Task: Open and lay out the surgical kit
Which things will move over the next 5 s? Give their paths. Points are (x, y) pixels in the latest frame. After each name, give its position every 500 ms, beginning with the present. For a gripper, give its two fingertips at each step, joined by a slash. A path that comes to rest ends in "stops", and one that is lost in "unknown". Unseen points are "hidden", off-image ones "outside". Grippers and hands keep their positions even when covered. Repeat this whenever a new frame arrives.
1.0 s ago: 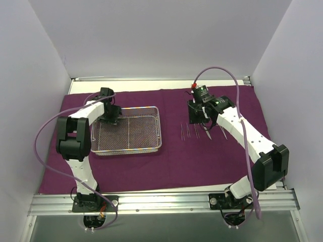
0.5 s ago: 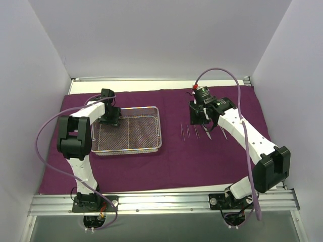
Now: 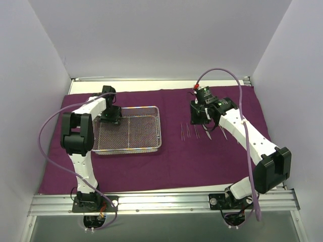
steel tweezers: hidden hidden hidden hidden (147, 112) (154, 119) (154, 119) (158, 120) (169, 124) (177, 129) (176, 129)
left gripper: (120, 123)/(116, 124) (121, 121)/(117, 122) (122, 121)/(119, 122) (130, 121)/(128, 122) (149, 120)/(147, 122) (154, 126)/(152, 127) (154, 126)/(153, 128) (152, 126)/(145, 128) (145, 126)/(130, 129) (141, 123)/(126, 127) (138, 125)/(124, 129)
right gripper: (191, 124)/(194, 124) (192, 122)/(195, 122) (193, 121)/(196, 122) (189, 119)/(192, 119) (176, 113)/(179, 114) (156, 112)/(159, 114) (153, 115)/(157, 116) (156, 114)/(159, 115) (167, 116)/(170, 116) (175, 123)/(178, 123) (174, 124)/(177, 124)

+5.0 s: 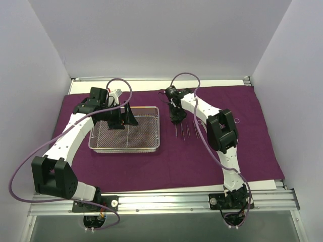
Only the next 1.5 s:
right gripper: (174, 124)/(177, 124) (174, 126)/(177, 126) (170, 125)/(179, 124) (165, 121)/(184, 119)

